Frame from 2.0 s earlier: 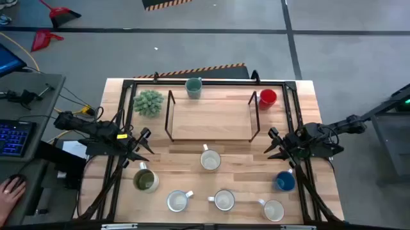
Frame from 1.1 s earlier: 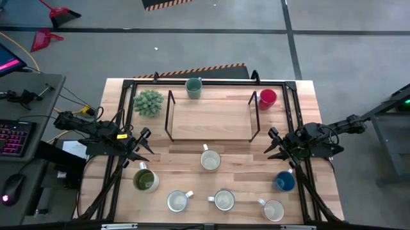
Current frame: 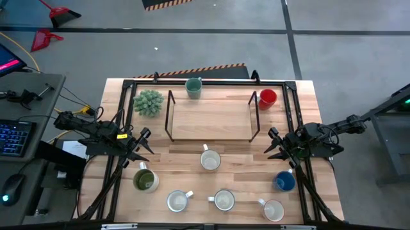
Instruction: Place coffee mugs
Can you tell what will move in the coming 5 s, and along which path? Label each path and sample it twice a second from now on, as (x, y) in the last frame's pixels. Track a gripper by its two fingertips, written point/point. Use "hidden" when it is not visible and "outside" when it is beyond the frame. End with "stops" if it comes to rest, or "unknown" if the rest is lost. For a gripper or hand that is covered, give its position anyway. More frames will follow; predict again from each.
robot's left gripper: (154, 155)/(150, 161) (154, 139)/(151, 145) (153, 129)/(151, 136) (156, 129)/(154, 134) (155, 119)/(155, 124) (152, 111)/(154, 115) (150, 116)/(149, 122) stops
robot's right gripper: (267, 158)/(264, 154) (267, 158)/(264, 154) (267, 158)/(264, 154) (266, 154)/(264, 150) (264, 143)/(263, 138) (275, 129)/(275, 124) (277, 112)/(277, 108) (280, 100)/(283, 96) (289, 85)/(293, 82) (287, 79)/(291, 77) (287, 80)/(291, 78)

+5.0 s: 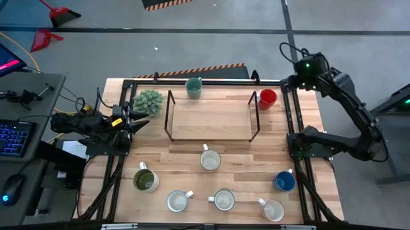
red mug with white handle: (266, 99) (267, 99) (268, 99) (268, 100) (269, 100) (269, 100) (268, 100) (267, 100) (266, 93) (266, 85) (259, 71)
robot's right gripper: (287, 80)/(291, 78) (281, 92)/(285, 91) (276, 95)/(283, 94) (269, 97)/(276, 97) (267, 92)/(274, 91) (276, 98)/(283, 98) (271, 103)/(278, 103) (271, 99)/(275, 99) (274, 97)/(274, 97) (276, 85)/(276, 85) (269, 66)/(269, 66)

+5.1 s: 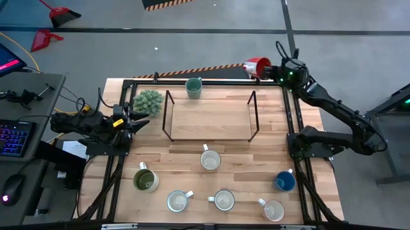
red mug with white handle: (257, 67) (234, 86) (217, 109) (212, 123) (215, 127) stops
robot's right gripper: (265, 65)/(265, 65) (241, 81)/(241, 81) (221, 103)/(221, 103) (214, 116)/(214, 116) (218, 119)/(218, 119) (217, 120)/(217, 120) (218, 120)/(218, 120) (219, 120)/(219, 120) (219, 120)/(219, 119) (216, 119)/(218, 116) (214, 117)/(217, 113)

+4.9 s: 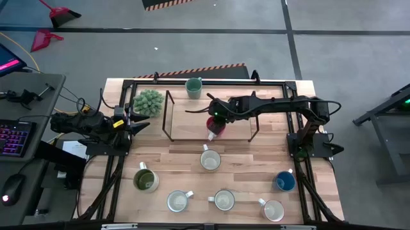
robot's left gripper: (150, 117)/(151, 123) (150, 117)/(151, 123) (150, 118)/(151, 123) (150, 116)/(150, 121) (150, 116)/(150, 121) (148, 113)/(147, 118) (152, 107)/(153, 113) (164, 78)/(169, 86) (183, 62)/(188, 68) (193, 73)/(198, 78) (193, 85)/(197, 90)
robot's right gripper: (215, 119)/(218, 115) (207, 108)/(210, 103) (241, 109)/(244, 105) (262, 124)/(263, 121) (254, 145)/(254, 142) (254, 150)/(253, 147) (252, 146)/(252, 142) stops

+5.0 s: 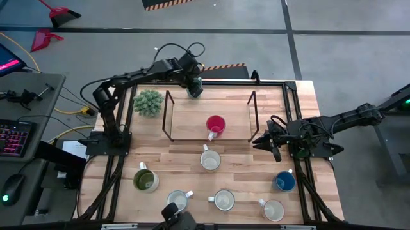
teal green mug: (193, 88) (193, 88) (193, 88) (193, 88) (193, 88) (193, 88) (192, 88) (189, 91) (188, 99) (190, 105) (192, 106)
robot's left gripper: (193, 85)/(197, 90) (192, 85)/(196, 90) (191, 88)/(195, 93) (191, 90)/(195, 95) (193, 91)/(196, 96) (195, 90)/(197, 93) (196, 90)/(196, 90) (192, 89)/(192, 89) (191, 105)/(191, 105) (191, 111)/(191, 112) (193, 112)/(193, 112)

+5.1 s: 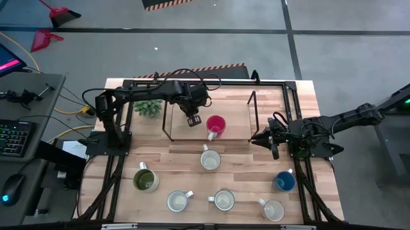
robot's left gripper: (194, 111)/(194, 112) (198, 113)/(198, 113) (197, 115)/(197, 115) (198, 115)/(198, 116) (197, 113)/(198, 116) (195, 109)/(197, 115) (189, 115)/(190, 122) (162, 122)/(163, 128) (145, 128)/(144, 133) (168, 140)/(166, 145) (169, 137)/(167, 143)
robot's right gripper: (251, 142)/(251, 139) (251, 142)/(251, 139) (251, 142)/(251, 139) (251, 143)/(251, 140) (252, 144)/(251, 141) (252, 144)/(251, 141) (251, 142)/(250, 139) (251, 133)/(250, 129) (253, 121)/(253, 118) (253, 117)/(254, 114) (248, 99)/(250, 96)

